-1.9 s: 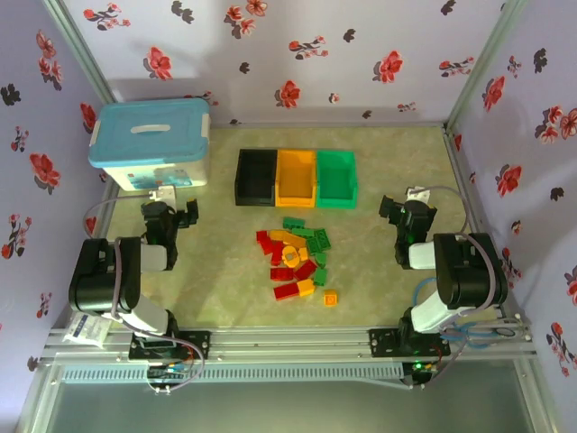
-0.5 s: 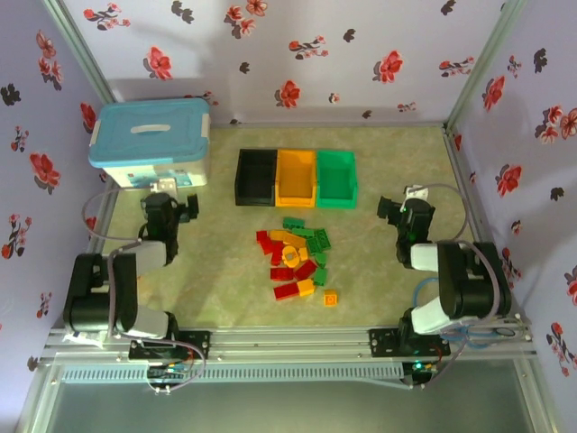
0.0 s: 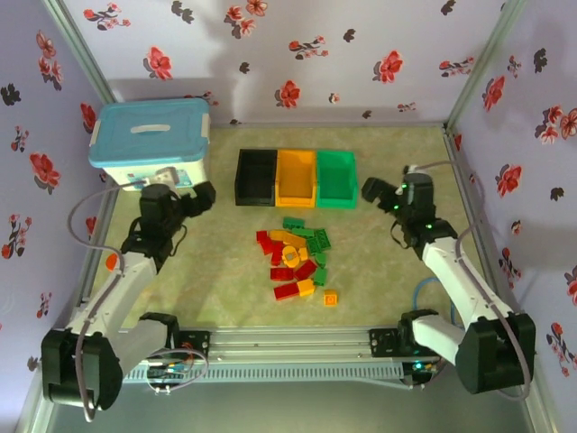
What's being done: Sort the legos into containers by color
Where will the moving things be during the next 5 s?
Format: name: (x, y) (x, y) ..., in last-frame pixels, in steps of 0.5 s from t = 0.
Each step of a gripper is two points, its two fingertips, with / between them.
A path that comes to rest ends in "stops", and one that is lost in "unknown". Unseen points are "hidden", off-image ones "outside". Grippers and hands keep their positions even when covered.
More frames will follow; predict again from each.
short red brick: (266, 245) (266, 245) hidden hidden hidden hidden hidden hidden hidden (259, 166) (259, 166)
robot's left gripper: (180, 194)/(208, 184) (237, 247)/(259, 244) (257, 249)/(276, 248) (259, 243)/(276, 241) (260, 245)/(272, 244) (257, 237)/(266, 236) (242, 186)/(251, 184) (243, 166)/(252, 164) (234, 172)/(255, 167) (228, 220)/(251, 218) (214, 230)/(238, 226)
robot's right gripper: (371, 183)/(398, 196) (330, 221)/(359, 225) (334, 227)/(361, 231) (335, 227)/(361, 231) (338, 226)/(364, 231) (343, 228)/(368, 233) (345, 233)/(370, 238) (333, 238)/(357, 242) (326, 234)/(352, 238) (306, 235)/(332, 235) (285, 222)/(310, 220)

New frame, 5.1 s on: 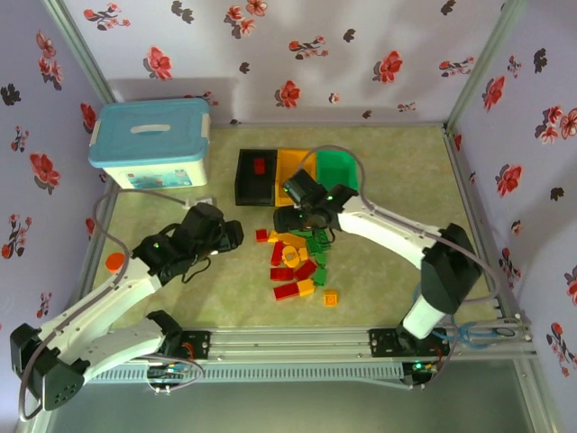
small square red brick: (261, 235) (261, 235) (261, 235) (260, 235) hidden hidden hidden (250, 189) stops
robot's left gripper: (212, 233)/(236, 228) (197, 249)/(220, 243) (185, 261)/(208, 254) (184, 263)/(207, 256) (183, 264)/(206, 257) (181, 265)/(204, 258) (181, 266)/(204, 259) (189, 264)/(212, 259) (241, 267)/(264, 272) (269, 282)/(291, 292) (277, 284)/(297, 295)
robot's right gripper: (281, 224)/(306, 221) (254, 234)/(275, 227) (252, 236)/(270, 230) (254, 239)/(266, 234) (245, 218)/(251, 215) (249, 182)/(255, 180) (251, 177)/(259, 175) (241, 164)/(264, 159) (286, 189)/(312, 183) (325, 207)/(352, 204) (332, 214)/(360, 212)

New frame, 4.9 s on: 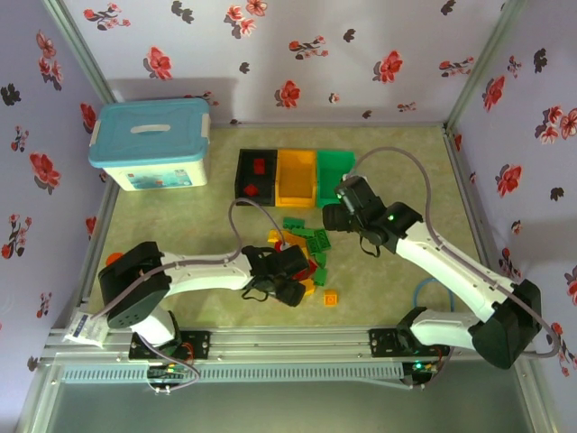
robot's left gripper: (275, 284)/(296, 295) (282, 288)/(295, 295) (289, 274)/(298, 279) (260, 192)/(269, 193) (248, 179)/(257, 179) (246, 174)/(265, 173) (234, 184)/(254, 182) (219, 228)/(240, 226) (214, 241)/(235, 238) (213, 247)/(234, 244) (213, 248)/(233, 245)
robot's right gripper: (332, 213)/(359, 211) (337, 216)/(364, 215) (346, 219)/(372, 219) (346, 234)/(372, 236) (341, 246)/(366, 248) (339, 248)/(363, 250) (323, 262)/(345, 259) (306, 280)/(324, 274) (298, 285)/(315, 279) (300, 287)/(316, 280) (301, 289)/(314, 283)

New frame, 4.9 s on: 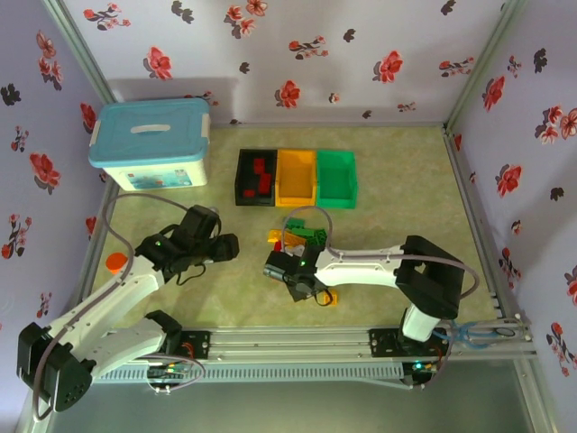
robot's left gripper: (213, 247)/(233, 245) (213, 251)/(234, 249) (220, 261)/(240, 260) (219, 265)/(240, 263) (225, 268)/(245, 268) (248, 263)/(268, 264) (265, 254)/(283, 257) (271, 254)/(286, 256) (276, 252)/(285, 254) (264, 257)/(276, 259) (268, 254)/(274, 255)
robot's right gripper: (301, 289)/(315, 283) (296, 262)/(308, 258) (287, 198)/(300, 195) (294, 176)/(306, 173) (290, 168)/(311, 164) (312, 190)/(336, 186) (335, 229)/(358, 227) (341, 233)/(364, 231) stops

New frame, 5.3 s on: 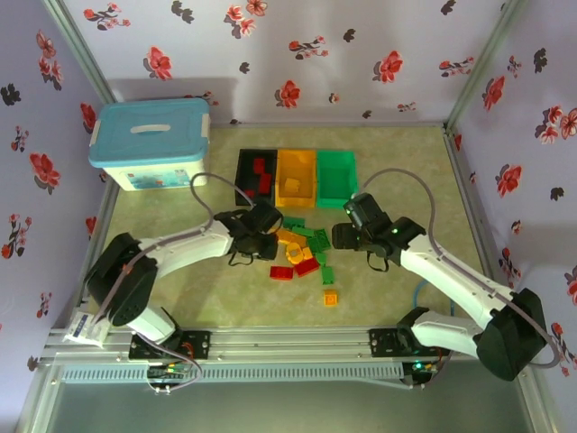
narrow red brick: hidden (243, 168) hidden (250, 180) stops
square green brick: (327, 275) (327, 275) (327, 275) (327, 275) hidden hidden hidden hidden hidden (329, 185) (329, 185)
robot's left gripper: (265, 249)/(271, 250) (239, 176)/(244, 175) (237, 171)/(255, 169) (225, 190)/(243, 189) (216, 226)/(234, 225) (229, 247)/(248, 248) (267, 276)/(285, 284) (304, 277)/(324, 288) (319, 291)/(339, 302) (323, 293)/(332, 297) (307, 258)/(316, 260)
robot's right gripper: (340, 235)/(362, 234) (336, 245)/(358, 245) (330, 251)/(352, 250) (326, 267)/(348, 264) (326, 281)/(336, 279) (332, 224)/(342, 223) (339, 180)/(348, 179) (336, 168)/(366, 168) (354, 204)/(388, 208) (358, 221)/(389, 227) (360, 229)/(390, 235)

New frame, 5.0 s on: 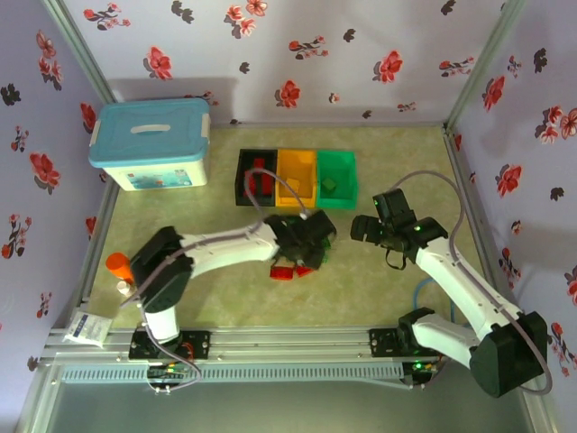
round yellow lego piece: hidden (294, 253) (294, 253) (294, 253) (294, 253) (294, 253) (294, 253) (294, 254) (294, 249) (293, 209) (296, 181)
robot's left gripper: (307, 256)/(316, 259) (283, 208)/(292, 209) (285, 180)/(297, 180) (272, 181)/(292, 182) (241, 225)/(261, 225) (219, 242)/(239, 238) (213, 248)/(232, 243) (213, 248)/(232, 243) (213, 248)/(232, 244) (212, 249)/(231, 245) (217, 256)/(235, 253)
robot's right gripper: (360, 229)/(390, 235) (355, 239)/(383, 246) (343, 246)/(371, 251) (336, 251)/(363, 254) (311, 253)/(335, 251) (281, 253)/(300, 247) (281, 254)/(299, 247) (286, 254)/(305, 244) (288, 254)/(298, 249) (283, 219)/(295, 215) (289, 172)/(303, 171)

